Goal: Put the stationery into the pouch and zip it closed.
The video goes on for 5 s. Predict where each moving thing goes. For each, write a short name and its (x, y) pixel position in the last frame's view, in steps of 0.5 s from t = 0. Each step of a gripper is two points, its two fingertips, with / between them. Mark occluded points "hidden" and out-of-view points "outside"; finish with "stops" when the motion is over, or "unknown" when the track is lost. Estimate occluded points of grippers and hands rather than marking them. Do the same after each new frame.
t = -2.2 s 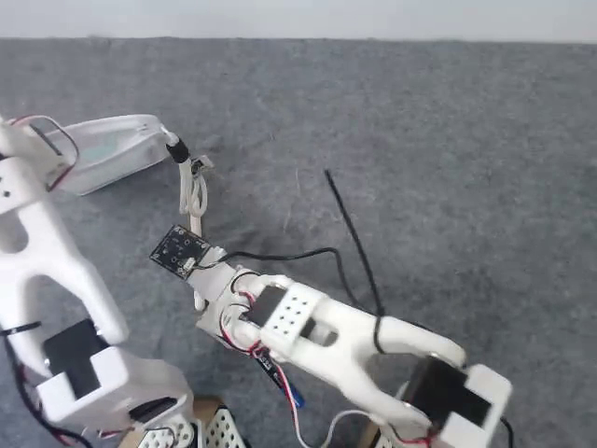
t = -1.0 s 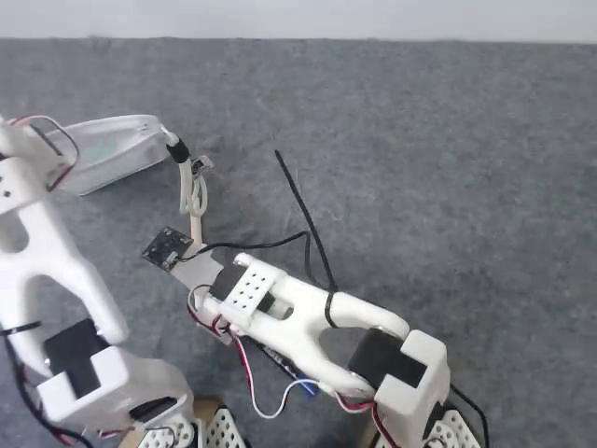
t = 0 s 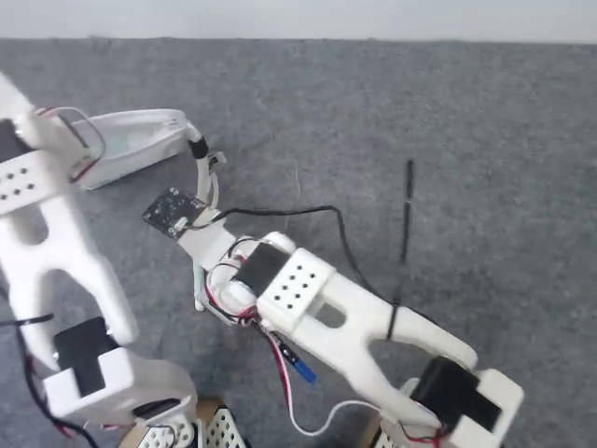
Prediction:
translucent mesh zipper pouch: (119, 148) (156, 141) (185, 134) stops
black marker with blue cap: (267, 337) (254, 308) (243, 283) (238, 266) (231, 205) (224, 144) (217, 120) (223, 116) (229, 106) (217, 116) (200, 136)
white cord zipper pull with black tape: (205, 170) (241, 168) (271, 166) stops
left gripper: (76, 159)/(72, 153) (113, 149)/(109, 143) (142, 141)/(138, 135) stops
right gripper: (221, 304)/(232, 294) (215, 268)/(230, 256) (210, 239)/(227, 225) (209, 223)/(227, 209) (211, 170)/(236, 155) (214, 117)/(245, 102) (210, 96)/(239, 81) (215, 91)/(242, 77) (222, 80)/(251, 67) (208, 92)/(233, 80) (197, 116)/(223, 97)

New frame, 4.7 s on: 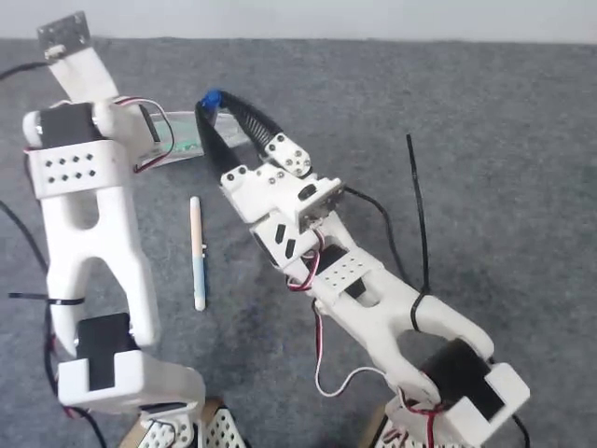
translucent mesh zipper pouch: (187, 138) (187, 138) (178, 140) (131, 150) (85, 158) stops
black marker with blue cap: (209, 125) (194, 144) (185, 143) (152, 149) hidden hidden hidden hidden hidden hidden hidden
peach and light blue pen: (198, 253) (198, 253) (198, 253) (198, 253) (198, 253) (198, 253) (198, 253) (204, 249) (219, 253) (237, 263) (244, 267)
white cord zipper pull with black tape: (271, 168) (271, 168) (261, 170) (215, 175) (175, 171) (169, 171) stops
left gripper: (144, 143)/(140, 137) (144, 143)/(140, 137) (134, 145)/(130, 140) (86, 159)/(81, 153) (41, 174)/(36, 168) stops
right gripper: (199, 103)/(220, 91) (196, 125)/(225, 101) (173, 161)/(201, 134) (172, 192)/(199, 171) (167, 216)/(194, 197) (179, 238)/(210, 221) (185, 240)/(217, 226) (194, 233)/(225, 221) (207, 229)/(236, 218) (221, 230)/(249, 220) (231, 227)/(251, 221)

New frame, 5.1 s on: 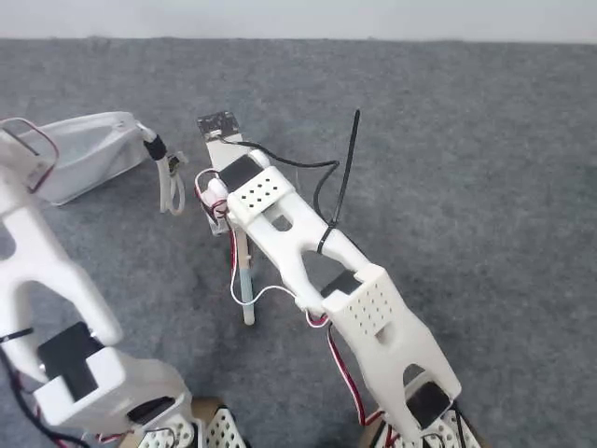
translucent mesh zipper pouch: (81, 158) (81, 158) (81, 158) (114, 151) (148, 143) (174, 141) (190, 146) (205, 151) (215, 154) stops
black marker with blue cap: hidden hidden hidden hidden hidden (183, 146) (197, 153) (211, 161) (219, 165) stops
peach and light blue pen: (244, 267) (244, 267) (242, 258) (247, 235) (252, 212) (261, 200) (276, 205) (291, 211) (290, 198) (275, 152) (273, 116)
white cord zipper pull with black tape: (166, 170) (166, 170) (166, 170) (196, 167) (226, 165) (250, 168) (265, 180) (279, 192) (288, 199) stops
left gripper: (36, 174)/(32, 168) (36, 174)/(32, 168) (36, 174)/(32, 168) (72, 165)/(68, 159) (107, 156)/(103, 150) (134, 151)/(131, 145) (148, 152)/(145, 146) (162, 153)/(159, 147) (170, 153)/(167, 147) stops
right gripper: (232, 226)/(250, 221) (234, 225)/(247, 221) (229, 211)/(242, 207) (235, 185)/(249, 181) (241, 159)/(257, 156) (252, 143)/(269, 140) (270, 144)/(289, 140) (287, 144)/(310, 140) (293, 134)/(319, 130) (293, 105)/(322, 102) (296, 82)/(324, 79)

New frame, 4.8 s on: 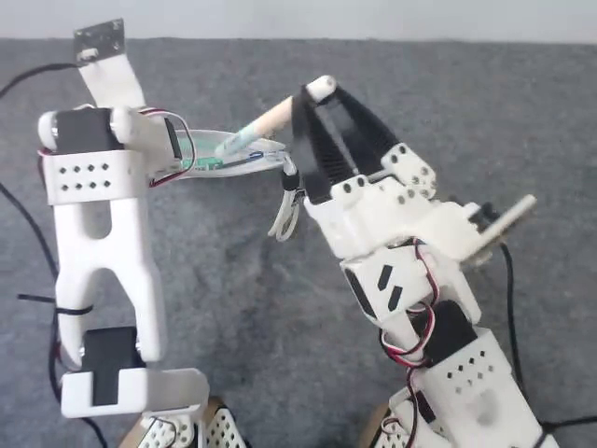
peach and light blue pen: (274, 119) (270, 112) (242, 137) (221, 159) (214, 167) (213, 169) stops
white cord zipper pull with black tape: (288, 199) (289, 196) (289, 197) (289, 198) (289, 199) (289, 200) (289, 200) (289, 200) (288, 202) (286, 211) (293, 212)
right gripper: (302, 87)/(333, 84) (286, 74)/(310, 71) (245, 111)/(266, 104) (226, 140)/(257, 120) (237, 161)/(271, 136) (255, 191)/(282, 166) (268, 192)/(290, 176) (270, 183)/(292, 173) (271, 182)/(288, 177) (275, 193)/(290, 186) (280, 204)/(295, 195)

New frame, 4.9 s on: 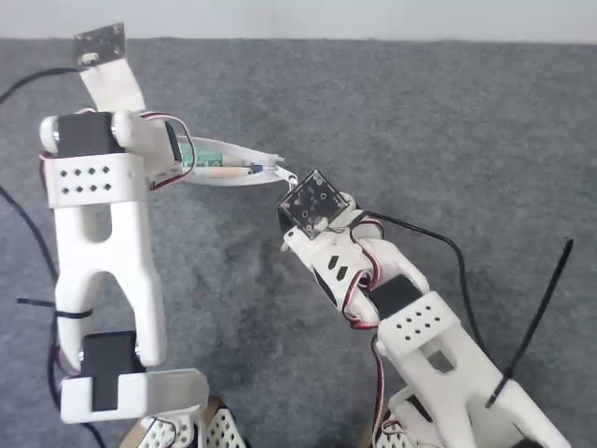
translucent mesh zipper pouch: (215, 161) (215, 159) (215, 159) (215, 160) (215, 160) (215, 160) (219, 166) (249, 175) (284, 186) (295, 188) (332, 208)
black marker with blue cap: (218, 172) (218, 170) (218, 169) (218, 169) (218, 169) (218, 169) (221, 170) (245, 188) (273, 209) (278, 214) (324, 211)
peach and light blue pen: (213, 173) (213, 172) (213, 171) (213, 171) (213, 171) (213, 171) (215, 169) (245, 181) (282, 197) (290, 200) (334, 206)
white cord zipper pull with black tape: (294, 212) (292, 211) (290, 210) (289, 209) (287, 206) (285, 203) (280, 235) (273, 267) (265, 297) (273, 291) (295, 272)
left gripper: (171, 157)/(168, 151) (171, 156)/(168, 151) (171, 156)/(168, 151) (171, 158)/(168, 152) (171, 158)/(168, 152) (171, 158)/(168, 152) (186, 155)/(182, 149) (236, 167)/(230, 162) (294, 183)/(286, 179) (299, 182)/(270, 178) (289, 186)/(226, 168)
right gripper: (281, 205)/(295, 196) (279, 198)/(294, 191) (278, 192)/(293, 187) (277, 192)/(292, 186) (276, 189)/(294, 181) (275, 185)/(295, 176) (267, 227)/(285, 219) (259, 262)/(274, 250) (251, 293)/(264, 276) (257, 285)/(273, 268) (276, 263)/(295, 245)

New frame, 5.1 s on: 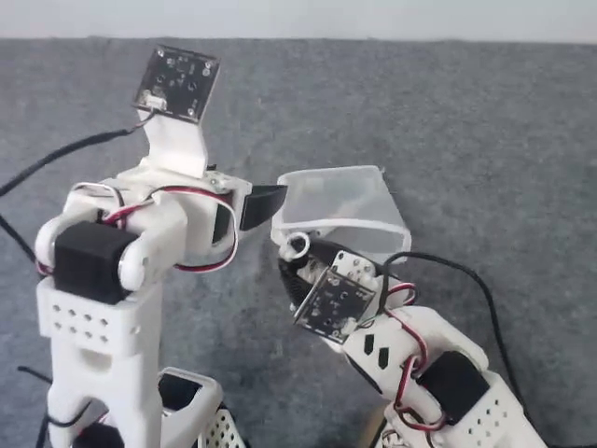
translucent mesh zipper pouch: (340, 213) (368, 193) (372, 195) (373, 201) (371, 205) (371, 205) (370, 205) (360, 207) (350, 209) (341, 209) (336, 205)
peach and light blue pen: (345, 207) (364, 196) (364, 203) (365, 209) (362, 215) (362, 215) (362, 215) hidden hidden hidden hidden
white cord zipper pull with black tape: (300, 268) (336, 240) (358, 245) (368, 252) (374, 261) (377, 261) (379, 261) (384, 241) (389, 220) (388, 209) (363, 235)
left gripper: (287, 187)/(216, 166) (283, 213)/(213, 184) (320, 251)/(252, 212) (349, 274)/(285, 230) (357, 278)/(294, 233) (369, 259)/(325, 211) (366, 237)/(346, 208) (354, 232)/(337, 209) (342, 226)/(328, 211) (332, 222)/(319, 211) (332, 222)/(310, 207)
right gripper: (281, 259)/(300, 240) (320, 228)/(341, 213) (340, 233)/(364, 220) (348, 243)/(374, 229) (354, 250)/(380, 236) (354, 251)/(380, 236) (355, 251)/(381, 236) (361, 231)/(385, 215) (366, 210)/(389, 195) (366, 199)/(388, 183) (343, 225)/(367, 208)

